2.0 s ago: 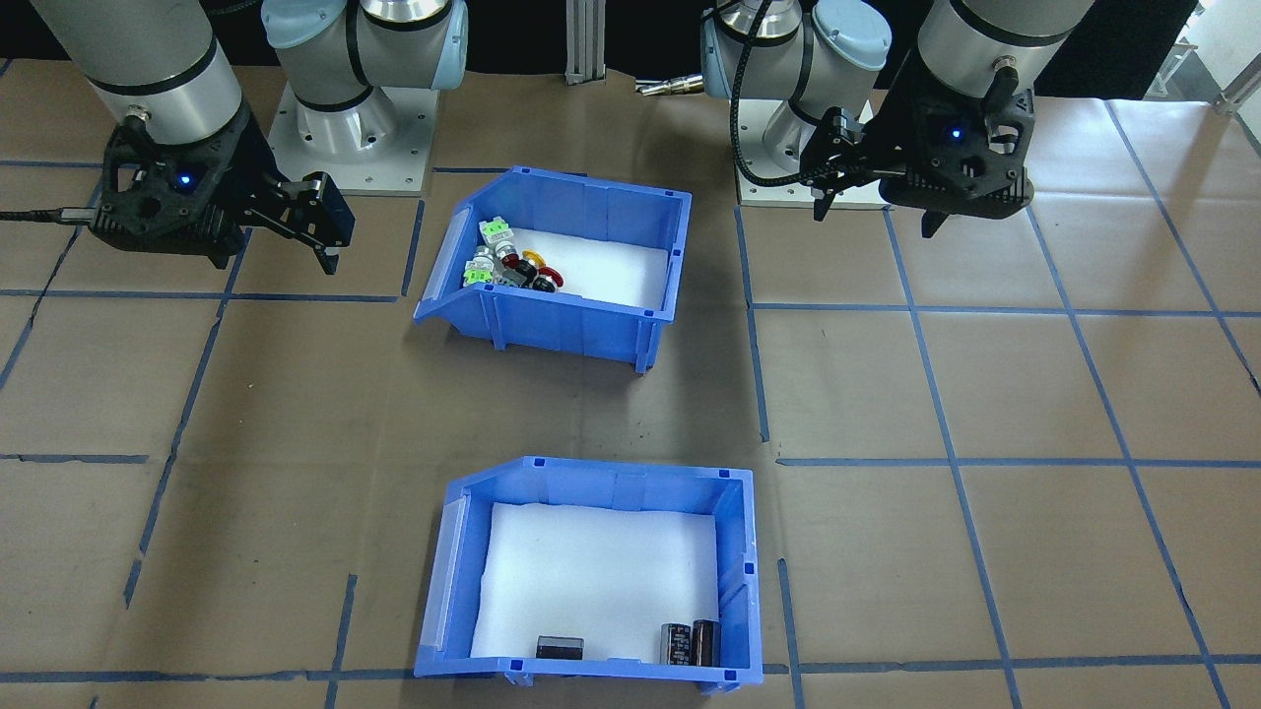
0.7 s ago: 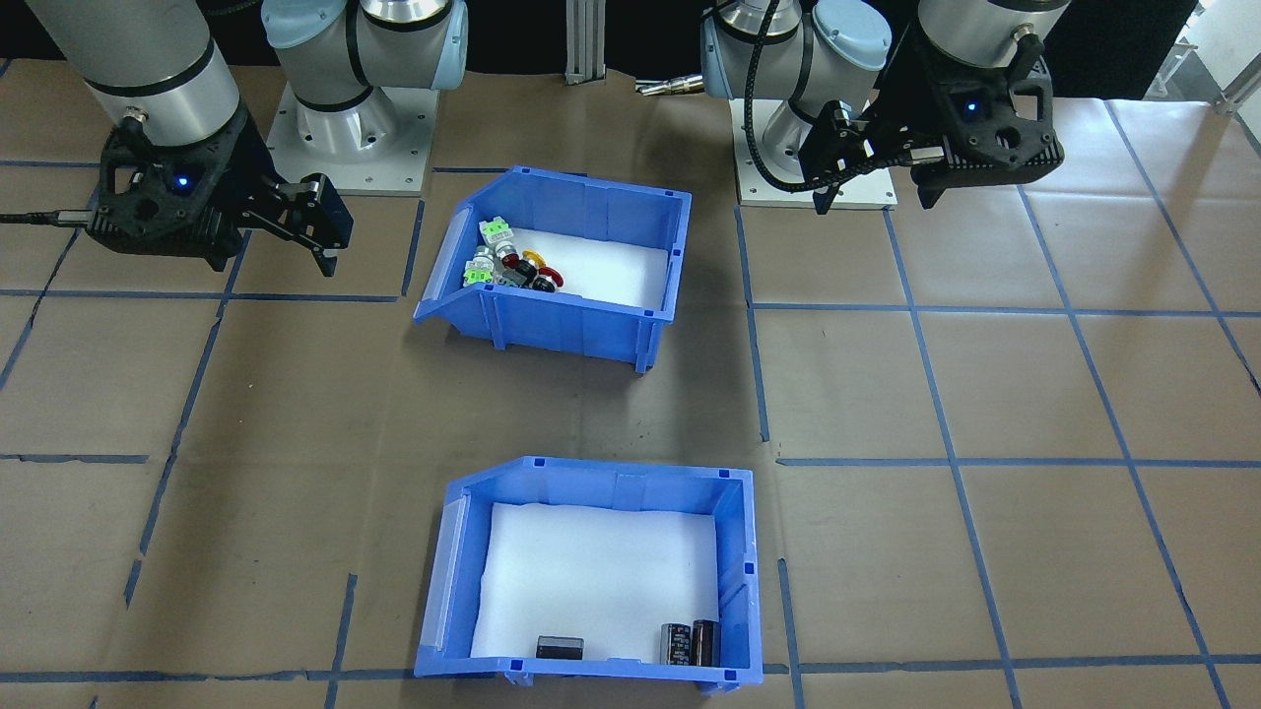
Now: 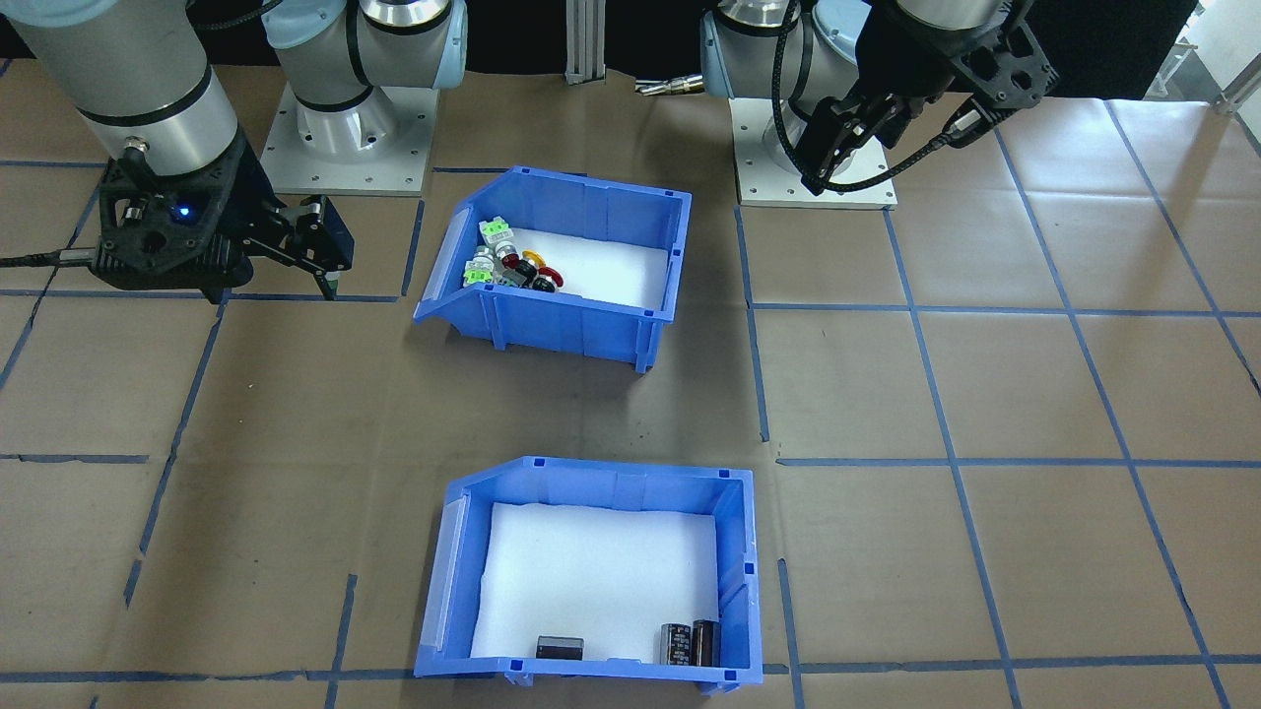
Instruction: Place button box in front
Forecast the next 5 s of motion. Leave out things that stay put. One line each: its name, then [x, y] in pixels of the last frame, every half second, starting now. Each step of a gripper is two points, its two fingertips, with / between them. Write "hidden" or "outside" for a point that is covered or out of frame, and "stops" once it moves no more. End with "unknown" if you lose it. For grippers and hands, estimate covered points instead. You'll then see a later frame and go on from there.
blue bin with push buttons: [560, 266] [560, 266] [560, 266] [560, 266] [560, 266] [560, 265] [560, 264] [561, 263] [572, 266] [595, 275] [618, 283]
blue bin with black capacitors: [593, 571] [593, 571] [593, 571] [593, 571] [593, 571] [595, 573] [602, 579] [609, 585] [551, 589] [410, 589] [268, 589]
left gripper: [215, 303]/[329, 297] [287, 402]/[386, 384] [360, 500]/[443, 471] [468, 505]/[522, 479] [578, 506]/[602, 483] [647, 508]/[651, 489] [638, 513]/[641, 497] [630, 519]/[630, 505] [557, 522]/[559, 510] [402, 523]/[408, 511] [247, 524]/[257, 512]
right gripper: [812, 193]/[885, 154] [751, 174]/[797, 138] [690, 154]/[709, 123] [666, 174]/[679, 143] [643, 195]/[651, 165] [625, 208]/[629, 181] [617, 207]/[621, 187] [608, 206]/[612, 192] [606, 208]/[610, 198] [615, 216]/[619, 205] [623, 223]/[627, 211]

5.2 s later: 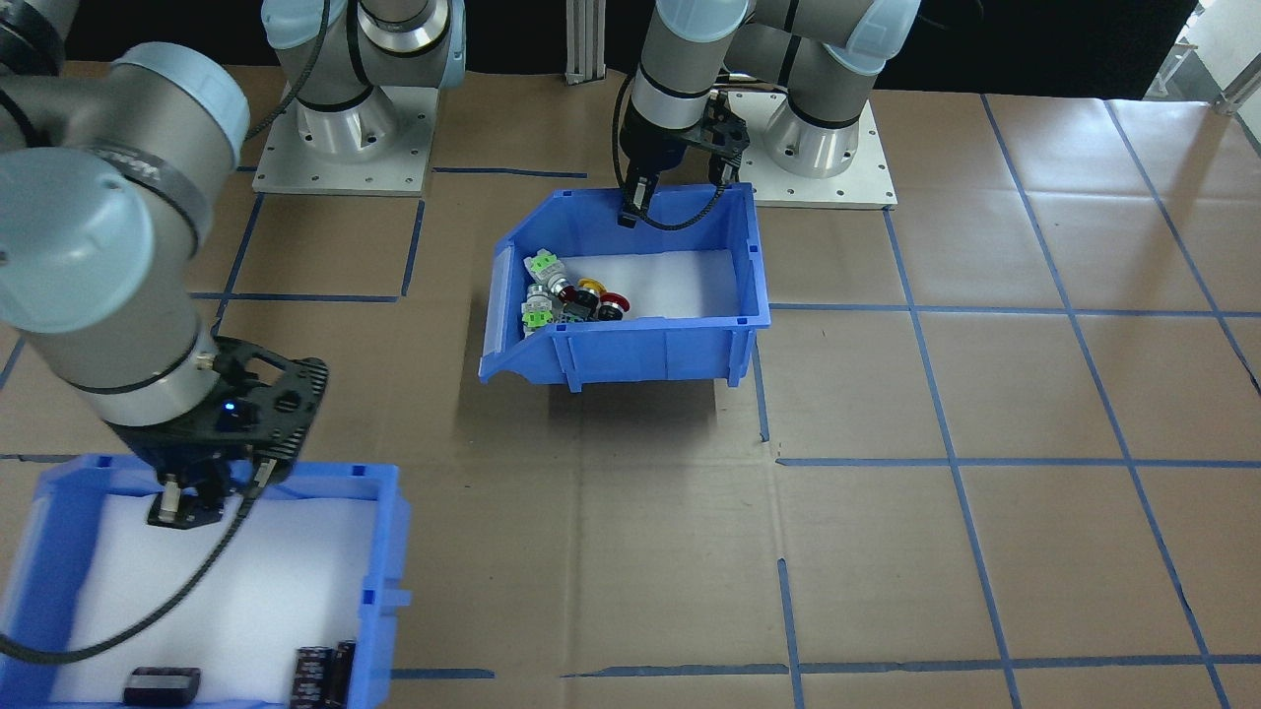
blue bin with push buttons: [628, 288] [645, 385] [661, 483] [672, 572] [629, 587] [586, 601] [564, 609] stops
blue bin with black capacitors: [201, 589] [181, 504] [160, 420] [142, 343] [143, 341] [143, 340] [169, 327] [221, 301] [278, 282] [363, 295] [448, 309]
left gripper: [173, 524]/[185, 512] [152, 437]/[164, 425] [131, 349]/[142, 339] [112, 270]/[122, 260] [113, 267]/[124, 258] [114, 265]/[125, 255] [140, 253]/[152, 244] [194, 230]/[206, 223] [255, 213]/[266, 207] [353, 229]/[361, 221] [451, 245]/[456, 236]
right gripper: [627, 226]/[630, 215] [646, 321]/[649, 309] [664, 415]/[668, 403] [678, 502]/[682, 490] [635, 526]/[641, 510] [592, 549]/[601, 529] [612, 526]/[651, 506] [702, 450]/[804, 435] [779, 376]/[932, 365] [785, 310]/[915, 305] [791, 244]/[899, 245]

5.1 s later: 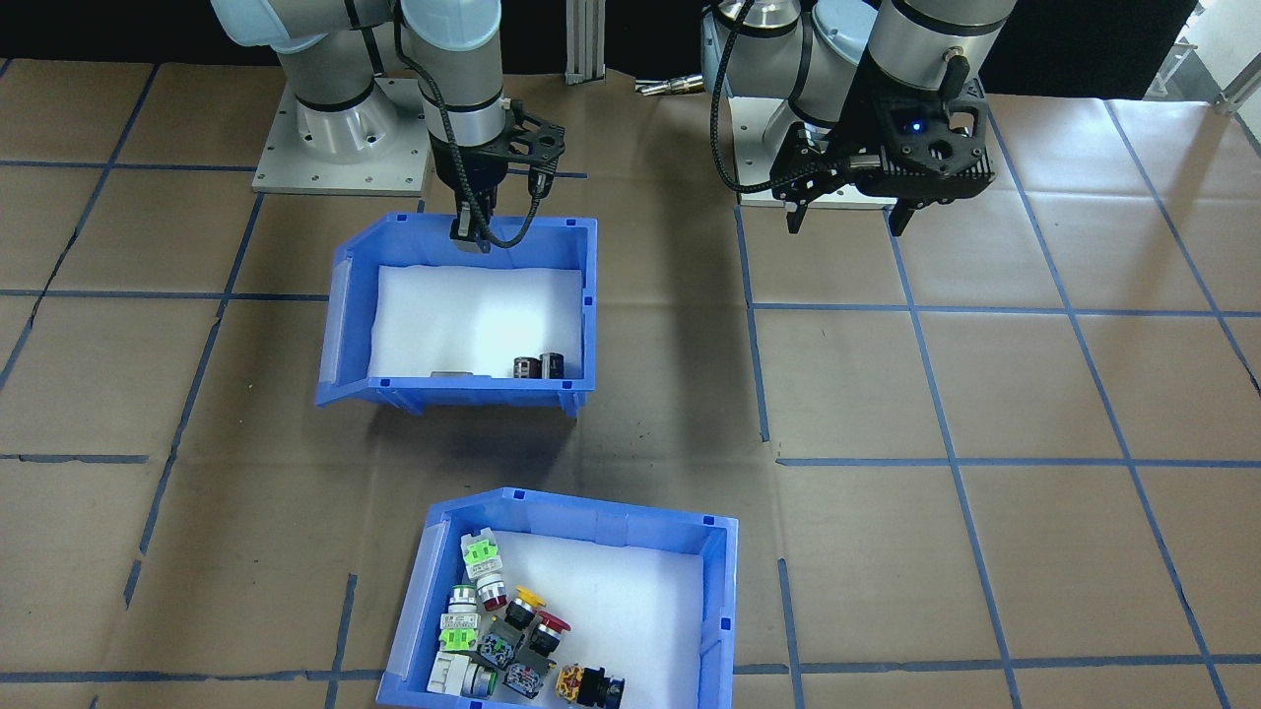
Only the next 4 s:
blue bin with black capacitors: [463, 311] [486, 313] [508, 316] [523, 318] stops
left gripper: [469, 248]/[473, 238] [494, 253]/[497, 243] [519, 259]/[521, 247] [533, 267]/[535, 249] [523, 277]/[524, 246] [478, 273]/[475, 239] [351, 294]/[413, 256] [255, 312]/[363, 278] [227, 320]/[339, 311]
right gripper: [792, 232]/[896, 234] [811, 217]/[912, 220] [830, 202]/[928, 206] [842, 193]/[940, 196] [837, 193]/[938, 194] [812, 191]/[914, 191] stops

